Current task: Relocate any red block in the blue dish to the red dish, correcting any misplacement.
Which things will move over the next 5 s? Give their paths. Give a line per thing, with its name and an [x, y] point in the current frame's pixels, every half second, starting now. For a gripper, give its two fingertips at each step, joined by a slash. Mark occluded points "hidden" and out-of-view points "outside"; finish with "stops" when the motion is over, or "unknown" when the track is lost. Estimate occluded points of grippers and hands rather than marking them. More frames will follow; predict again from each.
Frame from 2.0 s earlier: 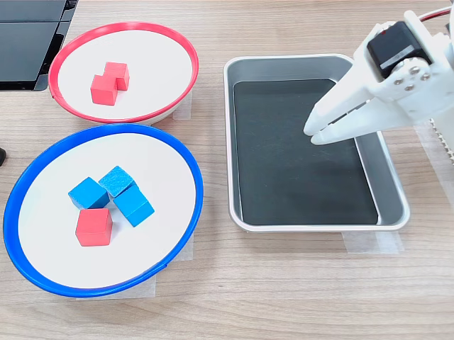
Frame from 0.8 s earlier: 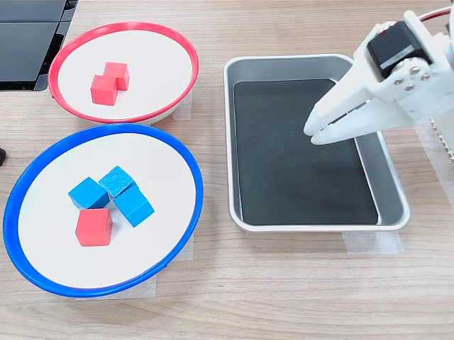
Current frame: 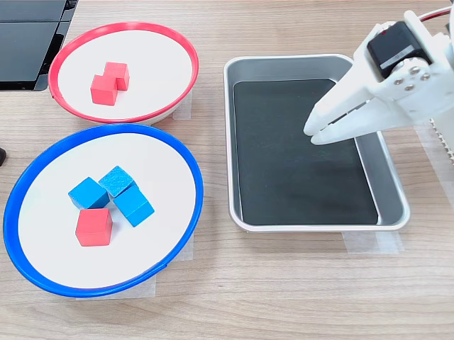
gripper: [313, 138]/[313, 138] [313, 138]/[313, 138] [312, 136]/[312, 135] [315, 112]/[315, 111] [208, 93]/[207, 93] [151, 165]/[146, 165] [133, 222]/[110, 220] [117, 213]/[91, 206] [119, 227]/[90, 220] [116, 234]/[90, 226] [104, 233]/[82, 224]

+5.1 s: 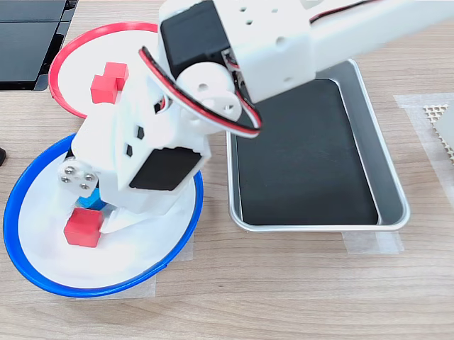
red block: [84, 227] [87, 216] [89, 217] [89, 217] [89, 217] [89, 217] [88, 216] [83, 214] [79, 212] [72, 209] [71, 206]
blue block: [92, 194] [99, 187] stops
gripper: [103, 232]/[86, 225] [107, 217]/[106, 216] [97, 210]/[96, 209] [110, 201]/[101, 196] [109, 208]/[82, 192] [106, 220]/[78, 200] [112, 223]/[100, 214] [98, 221]/[84, 210] [97, 224]/[80, 209] [90, 214]/[75, 199] [82, 220]/[78, 215]

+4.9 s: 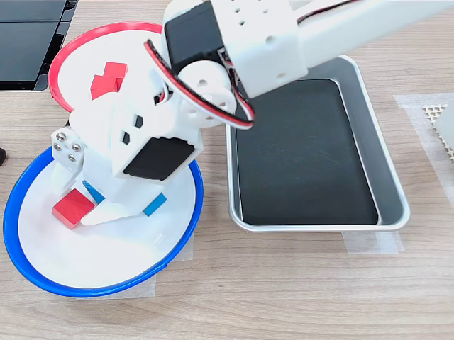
red block: [73, 209] [61, 196] [87, 161] [123, 121] [158, 81] [150, 84] [141, 87] stops
gripper: [84, 219]/[78, 213] [79, 215]/[78, 214] [80, 160]/[79, 159] [135, 54]/[134, 54] [171, 89]/[170, 88] [154, 101]/[153, 101] [155, 99]/[135, 90] [147, 68]/[126, 57] [189, 39]/[188, 38] [273, 94]/[273, 94] [302, 124]/[302, 124]

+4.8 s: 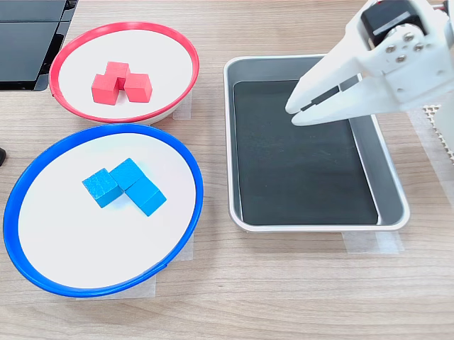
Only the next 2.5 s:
gripper: [293, 118]/[293, 118] [308, 127]/[308, 127] stops

